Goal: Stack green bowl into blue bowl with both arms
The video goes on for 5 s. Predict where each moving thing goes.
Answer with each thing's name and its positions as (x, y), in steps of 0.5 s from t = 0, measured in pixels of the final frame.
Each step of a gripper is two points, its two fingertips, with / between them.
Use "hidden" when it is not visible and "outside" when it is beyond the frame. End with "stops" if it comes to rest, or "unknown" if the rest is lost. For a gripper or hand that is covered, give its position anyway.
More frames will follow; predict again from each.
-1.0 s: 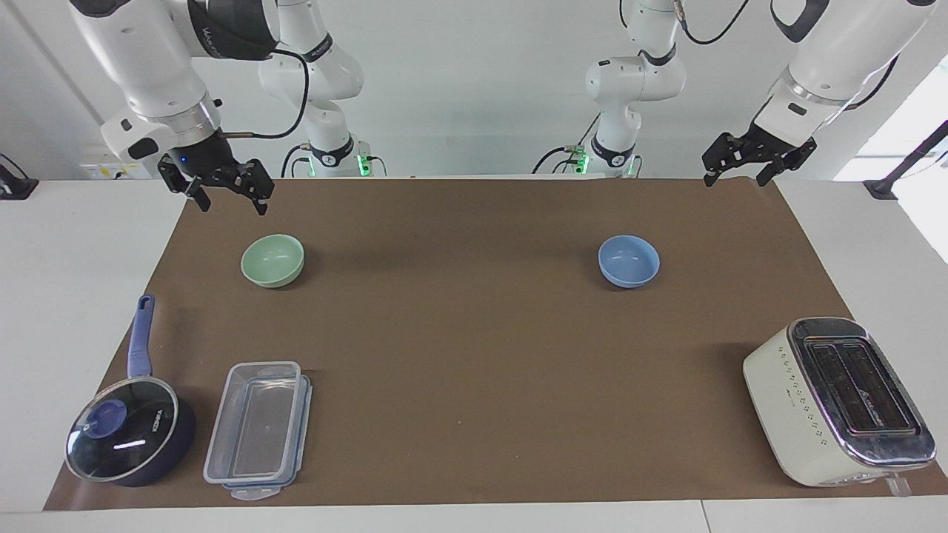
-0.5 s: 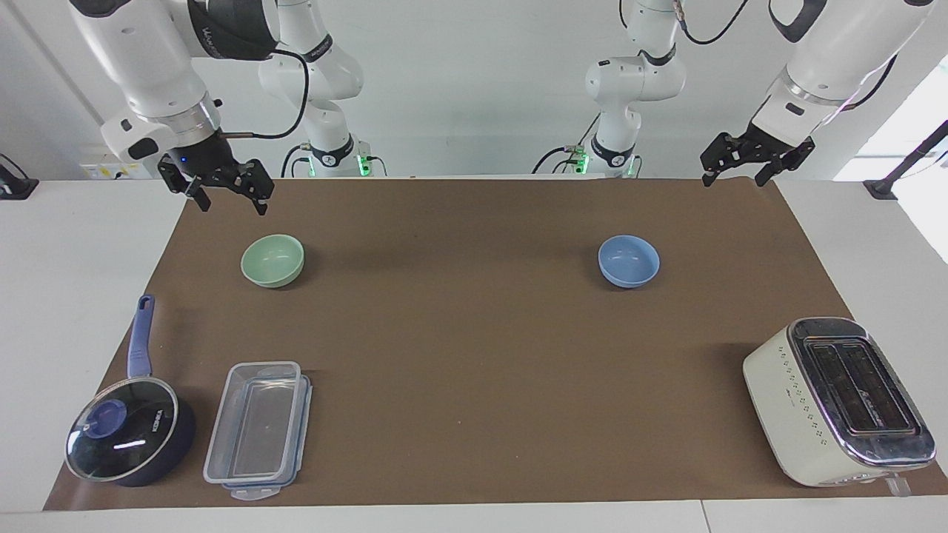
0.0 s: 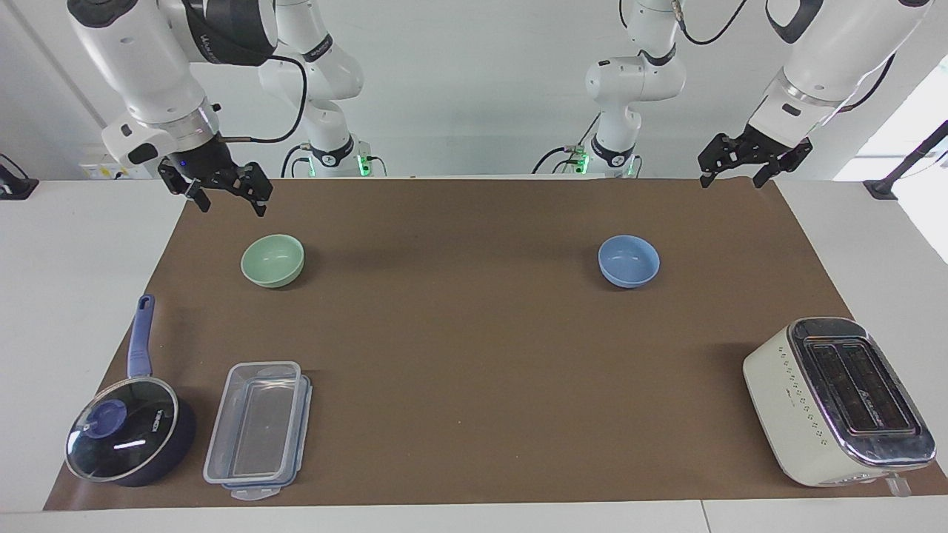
green bowl: (273, 261) (273, 261) (273, 261) (273, 261) (273, 261) (275, 256) (268, 252) (265, 242) (278, 236) (310, 231) (381, 227)
blue bowl: (628, 261) (628, 261) (628, 261) (628, 261) (628, 261) (626, 261) (599, 259) (501, 253) (476, 252) (464, 252) (464, 252)
robot's left gripper: (707, 183)/(757, 183) (698, 205)/(745, 204) (660, 251)/(699, 250) (648, 259)/(685, 258) (637, 256)/(671, 257) (646, 258)/(653, 259) (647, 260)/(649, 260) (514, 251)/(516, 251) (489, 250)/(491, 250) (478, 249)/(498, 252) (597, 237)/(639, 237)
robot's right gripper: (208, 208)/(260, 212) (204, 219)/(249, 223) (212, 223)/(253, 227) (220, 240)/(259, 245) (234, 253)/(264, 254) (249, 255)/(251, 255) (234, 250)/(236, 251) (228, 239)/(230, 239) (228, 229)/(230, 229) (275, 227)/(278, 227) (343, 223)/(345, 223)

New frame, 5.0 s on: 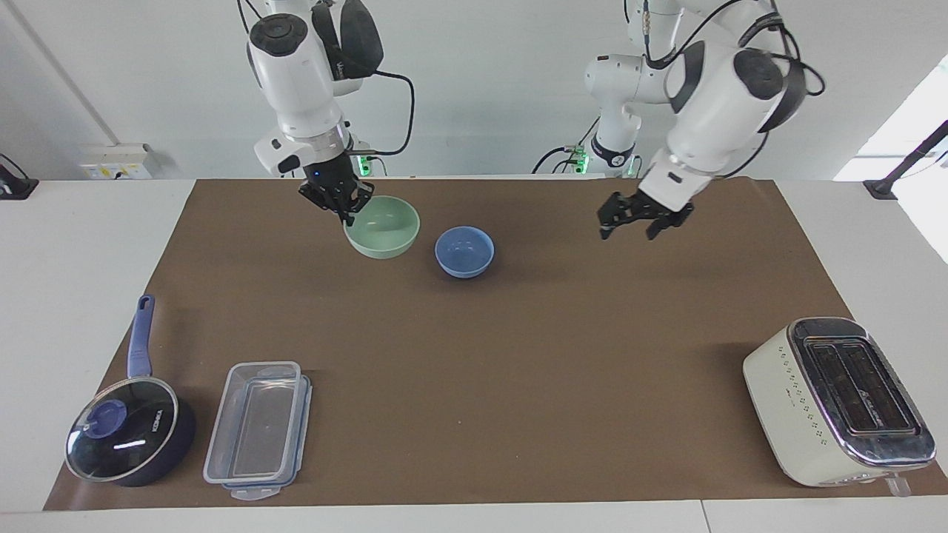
green bowl: (382, 227) (448, 239) (464, 247) stops
robot's left gripper: (601, 236)/(643, 236) (687, 214)/(732, 214) (706, 180)/(755, 179) (703, 185)/(752, 183) stops
robot's right gripper: (344, 223)/(346, 223) (417, 236)/(420, 236) (433, 245)/(435, 245) (436, 242)/(438, 242) (435, 243)/(437, 243) (434, 242)/(438, 243) (414, 233)/(446, 235) (322, 222)/(363, 227) (254, 218)/(298, 228) (224, 209)/(271, 218) (219, 201)/(269, 208)

